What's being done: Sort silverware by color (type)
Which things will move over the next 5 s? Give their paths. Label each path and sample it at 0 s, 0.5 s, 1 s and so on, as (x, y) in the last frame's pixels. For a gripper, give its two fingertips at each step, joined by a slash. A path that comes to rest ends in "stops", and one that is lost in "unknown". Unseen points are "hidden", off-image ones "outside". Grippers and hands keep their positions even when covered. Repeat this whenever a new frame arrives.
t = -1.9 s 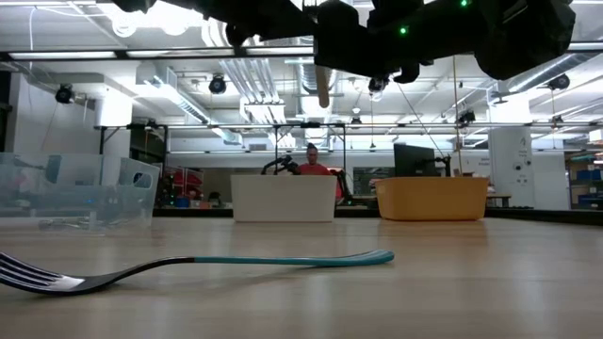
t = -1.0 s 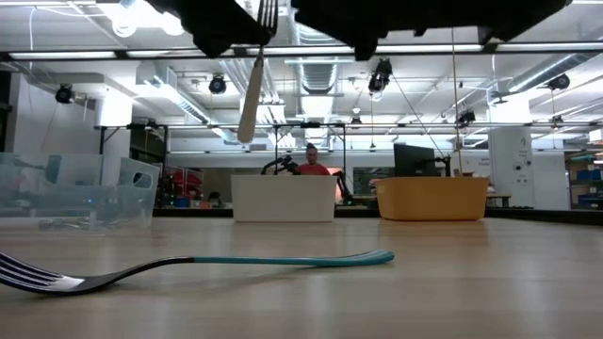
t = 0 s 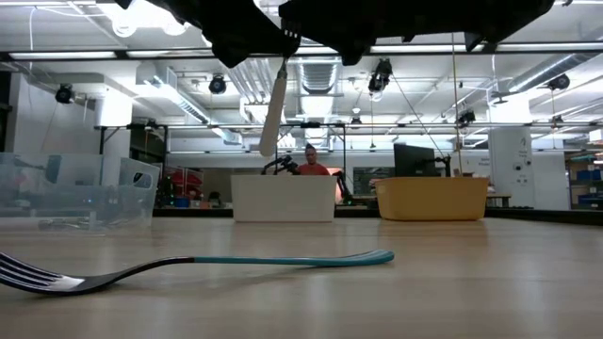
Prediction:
cream-handled fork: (280, 83) (280, 80) (282, 86) (295, 132) (308, 178) (325, 217) (360, 229) (367, 231) (366, 231) (356, 231) (355, 231)
robot's left gripper: (290, 48)/(290, 48) (291, 47)/(291, 47) (289, 52)/(288, 43) (266, 57)/(270, 54) (301, 73)/(309, 73) (303, 92)/(311, 93) (317, 142)/(313, 145) (366, 180)/(359, 187) (360, 228)/(351, 236) (350, 233)/(348, 233) (342, 202)/(332, 207)
robot's right gripper: (280, 13)/(282, 23) (282, 17)/(282, 17) (285, 23)/(285, 23) (336, 35)/(336, 36) (325, 56)/(325, 56) (322, 50)/(322, 50) (328, 54)/(328, 54) (369, 48)/(369, 48) (380, 53)/(380, 53) (379, 60)/(379, 60) (380, 62)/(380, 62)

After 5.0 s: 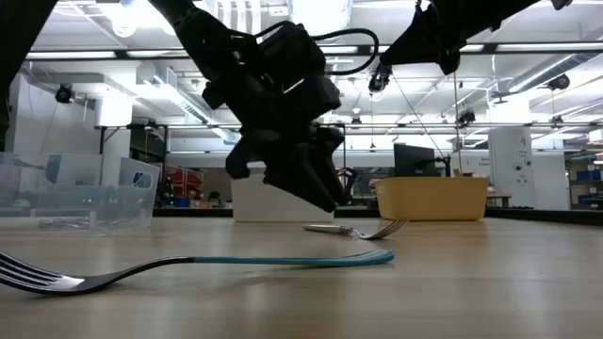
cream-handled fork: (355, 231) (355, 231) (354, 230) (347, 230) (320, 229) (309, 229) (309, 229) (309, 229) (312, 229) (308, 228) (303, 228)
robot's left gripper: (342, 202)/(332, 207) (342, 224)/(330, 230) (334, 255)/(331, 257) (340, 234)/(339, 234) (322, 193)/(321, 193) (308, 196)/(308, 196) (318, 217)/(318, 217) (320, 239)/(322, 243) (319, 254)/(319, 254) (322, 216)/(322, 216) (314, 186)/(314, 186)
robot's right gripper: (380, 62)/(380, 62) (380, 63)/(380, 63) (382, 67)/(382, 67) (382, 68)/(382, 68) (384, 71)/(384, 71) (385, 73)/(385, 73) (378, 84)/(378, 84) (376, 87)/(376, 87) stops

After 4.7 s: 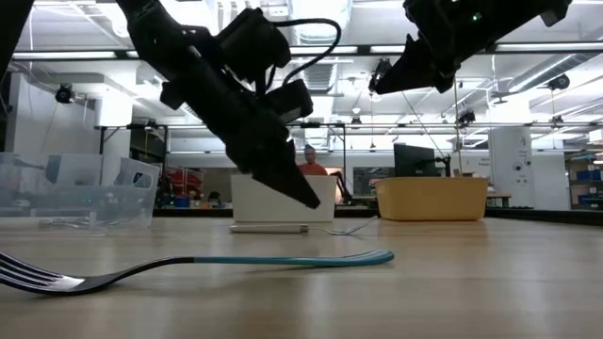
cream-handled fork: (303, 228) (303, 228) (303, 228) (303, 228) (303, 228) (304, 228) (306, 228) (311, 228) (317, 229) stops
robot's left gripper: (317, 203)/(317, 203) (300, 167)/(300, 167) (249, 136)/(249, 136) (253, 191)/(253, 191) (254, 230)/(254, 230) (256, 222)/(256, 222) (256, 228)/(256, 228) (257, 228)/(257, 228) (268, 223)/(268, 223) stops
robot's right gripper: (376, 91)/(376, 91) (375, 91)/(376, 91) (376, 96)/(376, 96) (377, 167)/(377, 167) (377, 183)/(383, 189) (367, 202)/(383, 218) (342, 215)/(358, 234) (347, 222)/(358, 234) (352, 228)/(364, 239) (358, 208)/(369, 219) (401, 198)/(411, 212)

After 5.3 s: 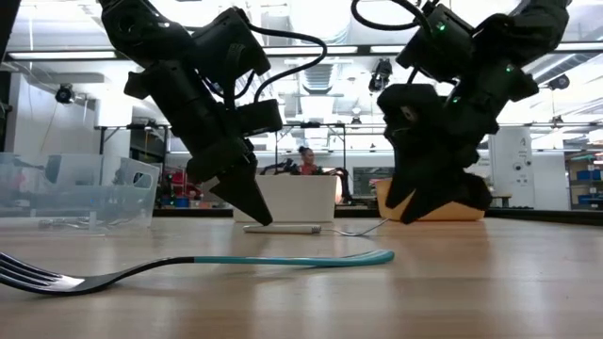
robot's right gripper: (392, 206)/(404, 220) (360, 222)/(372, 237) (365, 229)/(373, 238) (369, 233)/(369, 233) (376, 216)/(376, 216) (403, 212)/(412, 222) (366, 206)/(386, 230) (362, 216)/(379, 236) (370, 226)/(377, 234) (370, 227)/(375, 233) (370, 225)/(370, 225)

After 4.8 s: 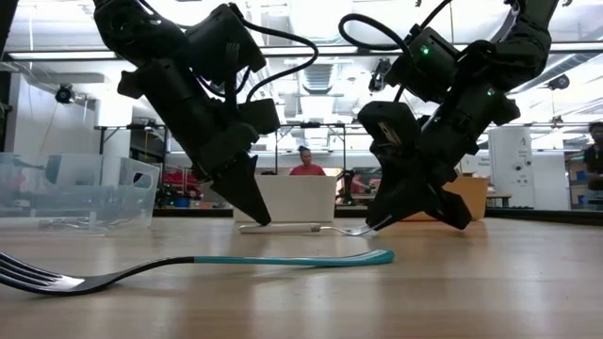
cream-handled fork: (315, 227) (312, 225) (309, 221) (306, 217) (290, 200) (256, 162) (182, 133) (83, 147) (56, 188) (59, 204) (62, 221)
robot's left gripper: (266, 225)/(266, 225) (271, 214)/(271, 214) (298, 186)/(296, 189) (300, 226)/(298, 232) (299, 230)/(299, 231) (283, 198)/(282, 198) (165, 123)/(162, 121) (64, 145)/(62, 145) (34, 192)/(31, 193) (63, 187)/(60, 188) (143, 109)/(141, 104)
robot's right gripper: (372, 230)/(373, 230) (366, 222)/(366, 222) (366, 214)/(366, 214) (359, 203)/(359, 203) (357, 202)/(358, 203) (351, 168)/(354, 175) (348, 90)/(349, 97) (350, 102)/(352, 108) (350, 102)/(352, 108) (350, 101)/(352, 107) (348, 63)/(348, 70)

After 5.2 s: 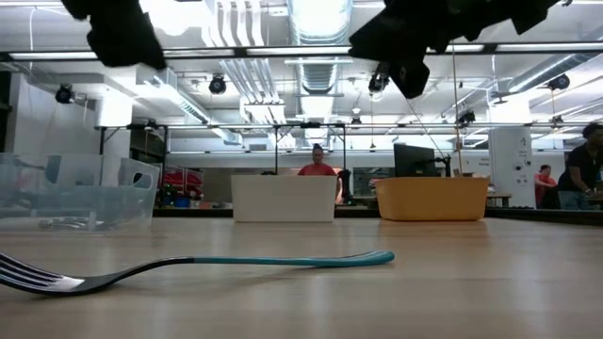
teal-handled black fork: (188, 267) (188, 267) (188, 267) (188, 267) (189, 266) (190, 259) (194, 247) (258, 202) (328, 145) (363, 135) (390, 152)
robot's left gripper: (161, 69)/(158, 60) (188, 11)/(189, 3) (190, 10)/(191, 2) (206, 10)/(207, 1) outside outside outside (222, 1)/(222, 1) (222, 2)/(222, 2) (235, 0)/(235, 0) (245, 26)/(245, 26)
robot's right gripper: (350, 45)/(349, 52) outside/(347, 8) (276, 37)/(275, 45) (211, 165)/(211, 167) (195, 230)/(197, 227) (202, 253)/(203, 246) (202, 266)/(202, 266) (267, 211)/(267, 211) (326, 132)/(326, 132) (362, 137)/(362, 137) (382, 148)/(382, 148)

